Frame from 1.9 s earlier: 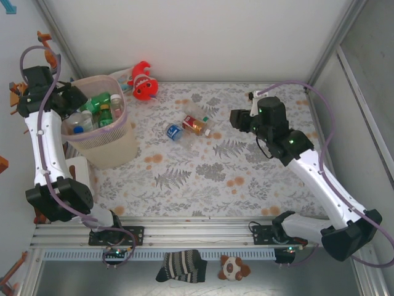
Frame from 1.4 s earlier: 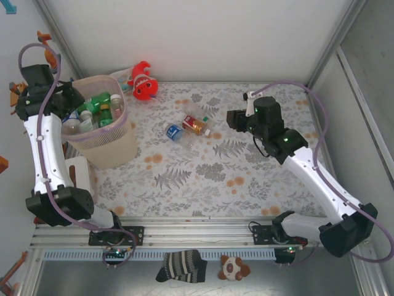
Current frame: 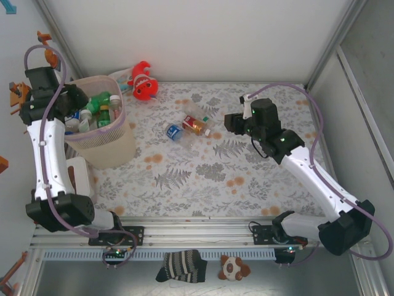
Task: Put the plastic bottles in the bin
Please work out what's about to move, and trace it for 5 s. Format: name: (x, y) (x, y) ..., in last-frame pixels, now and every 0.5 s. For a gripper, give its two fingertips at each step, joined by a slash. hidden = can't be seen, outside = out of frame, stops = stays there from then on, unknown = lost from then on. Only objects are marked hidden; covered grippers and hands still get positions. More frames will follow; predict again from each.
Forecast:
clear water bottle with blue label and white cap: (179, 135) (179, 135) (179, 135) (179, 135) (179, 135) (180, 135) (180, 125) (180, 108) (177, 99) (172, 100) (166, 101)
robot's left gripper: (76, 101)/(82, 97) (106, 98)/(113, 95) (144, 116)/(151, 115) (152, 118)/(160, 118) (151, 117)/(159, 117) (148, 116)/(158, 116) (140, 116)/(155, 114) (146, 109)/(159, 105) (164, 103)/(176, 99) (168, 101)/(178, 97) (167, 101)/(175, 98)
robot's right gripper: (227, 117)/(239, 116) (223, 115)/(235, 113) (208, 121)/(218, 118) (192, 132)/(202, 129) (180, 139)/(192, 132) (181, 145)/(192, 139) (183, 144)/(192, 139) (184, 124)/(194, 118) (179, 119)/(188, 112) (174, 120)/(184, 113) (172, 123)/(183, 114)

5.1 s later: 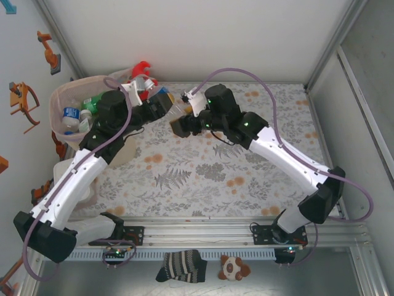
clear water bottle with blue label and white cap: (165, 102) (116, 89) (88, 104) (86, 112) (89, 112) (93, 112) stops
robot's left gripper: (164, 101)/(172, 98) (114, 90)/(126, 86) (79, 101)/(92, 94) (78, 111)/(89, 102) (76, 111)/(92, 100) (75, 102)/(88, 93) (102, 101)/(110, 97) (97, 104)/(105, 100) (94, 105)/(103, 101) (95, 100)/(105, 95) (102, 107)/(111, 103)
robot's right gripper: (171, 123)/(184, 113) (177, 121)/(190, 110) (179, 124)/(192, 114) (182, 127)/(195, 117) (184, 127)/(196, 118) (184, 127)/(196, 118) (183, 128)/(196, 118) (185, 126)/(198, 116) (187, 122)/(202, 113) (195, 115)/(209, 108) (192, 121)/(202, 112)

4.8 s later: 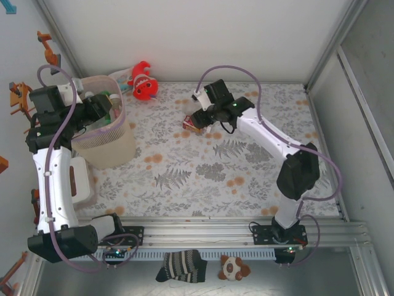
amber bottle with red label: (196, 126) (196, 126) (196, 126) (196, 128) (194, 120) (190, 109) (187, 98) (181, 90) (183, 80) (180, 86) (179, 88)
robot's left gripper: (100, 105)/(109, 101) (103, 109)/(112, 105) (103, 110)/(112, 105) (104, 110)/(113, 106) (106, 110)/(114, 105) (117, 103)/(126, 100) (129, 94)/(137, 99) (161, 98)/(166, 109) (178, 94)/(182, 107) (177, 87)/(185, 98) (184, 88)/(188, 99)
robot's right gripper: (195, 120)/(207, 111) (187, 121)/(197, 112) (183, 127)/(192, 117) (186, 130)/(194, 121) (187, 129)/(194, 122) (181, 112)/(189, 107) (178, 94)/(186, 89) (175, 81)/(180, 76) (178, 73)/(181, 69) (176, 79)/(179, 74) (175, 81)/(177, 76)

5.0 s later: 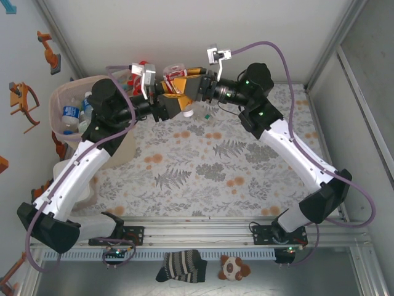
amber bottle with red label: (179, 88) (177, 90) (154, 90) (117, 89) (106, 99) (109, 105) (110, 108) (109, 108) (109, 109) (108, 112) (106, 114)
robot's left gripper: (184, 88)/(188, 99) (184, 91)/(187, 101) (160, 90)/(169, 97) (108, 90)/(122, 90) (99, 102)/(112, 99) (98, 109)/(116, 105) (102, 94)/(113, 92) (113, 83)/(120, 82) (114, 94)/(121, 93) (114, 102)/(121, 101) (115, 104)/(121, 103)
robot's right gripper: (175, 81)/(177, 76) (176, 83)/(179, 76) (188, 89)/(195, 78) (188, 92)/(196, 82) (188, 92)/(197, 82) (188, 92)/(197, 83) (188, 92)/(197, 83) (188, 92)/(197, 83) (189, 93)/(198, 84) (190, 95)/(198, 86) (191, 96)/(199, 87)

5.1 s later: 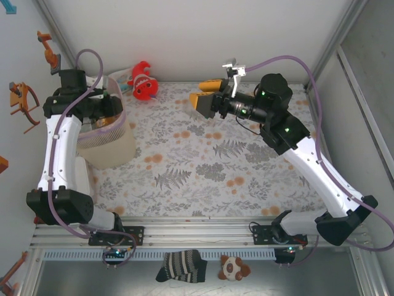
clear bottle with green cap: (196, 112) (196, 112) (196, 112) (196, 112) (196, 112) (196, 111) (198, 108) (196, 97) (185, 83) (169, 89) (162, 101)
robot's left gripper: (115, 108)/(121, 107) (114, 112)/(120, 111) (115, 100)/(121, 99) (115, 100)/(122, 100) (117, 100)/(123, 100) (118, 101)/(125, 101) (118, 101)/(126, 100) (118, 99)/(128, 95) (130, 100)/(143, 94) (142, 91)/(156, 87) (149, 95)/(158, 92)
robot's right gripper: (191, 96)/(199, 87) (191, 96)/(199, 87) (195, 93)/(209, 89) (200, 102)/(213, 97) (199, 111)/(210, 105) (203, 121)/(212, 114) (205, 124)/(211, 120) (203, 112)/(209, 108) (190, 107)/(196, 103) (177, 117)/(182, 110) (175, 126)/(179, 119)

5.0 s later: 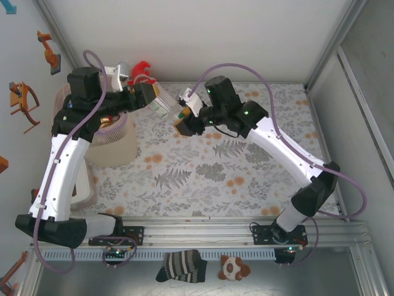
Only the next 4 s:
clear water bottle with blue label and white cap: hidden hidden (89, 110) (89, 110) (89, 108) (96, 95) stops
clear bottle with green cap: (162, 101) (160, 103) (124, 97) (98, 101) (84, 112) (85, 118) stops
robot's left gripper: (149, 95)/(158, 92) (146, 98)/(155, 95) (106, 91)/(118, 88) (70, 87)/(87, 84) (63, 90)/(80, 87) (76, 109)/(91, 107) (74, 110)/(88, 107) (75, 116)/(94, 111) (71, 110)/(90, 105)
robot's right gripper: (175, 126)/(179, 119) (173, 128)/(180, 116) (182, 123)/(191, 107) (183, 124)/(193, 108) stops

